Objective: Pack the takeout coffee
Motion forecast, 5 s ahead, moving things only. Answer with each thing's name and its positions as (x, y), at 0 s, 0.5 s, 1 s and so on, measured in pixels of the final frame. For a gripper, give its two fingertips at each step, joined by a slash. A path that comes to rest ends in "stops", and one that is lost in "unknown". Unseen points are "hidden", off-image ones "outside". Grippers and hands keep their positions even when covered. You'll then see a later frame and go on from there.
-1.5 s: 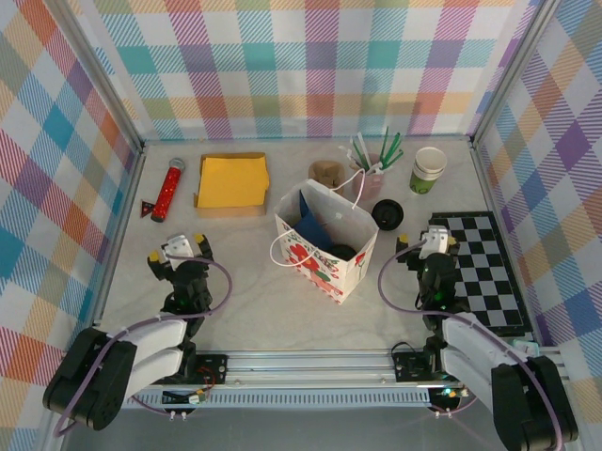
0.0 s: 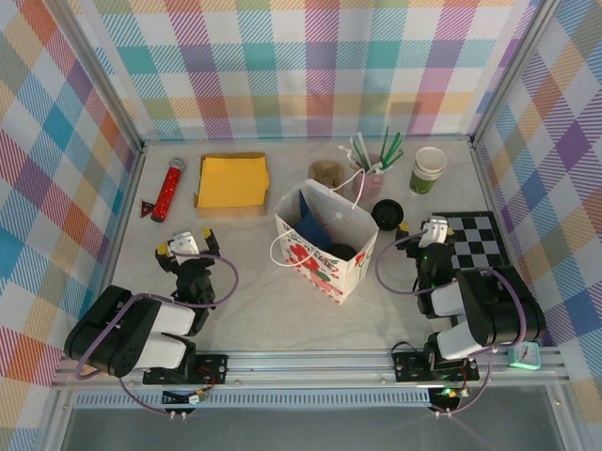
robot's left gripper: (166, 242)/(200, 230) (169, 239)/(203, 229) (181, 232)/(214, 226) (192, 228)/(226, 227) (192, 217)/(224, 216) stops
robot's right gripper: (407, 224)/(441, 227) (400, 219)/(433, 220) (397, 217)/(430, 218) (396, 217)/(428, 217) (393, 219)/(425, 217) (401, 214)/(432, 215) stops

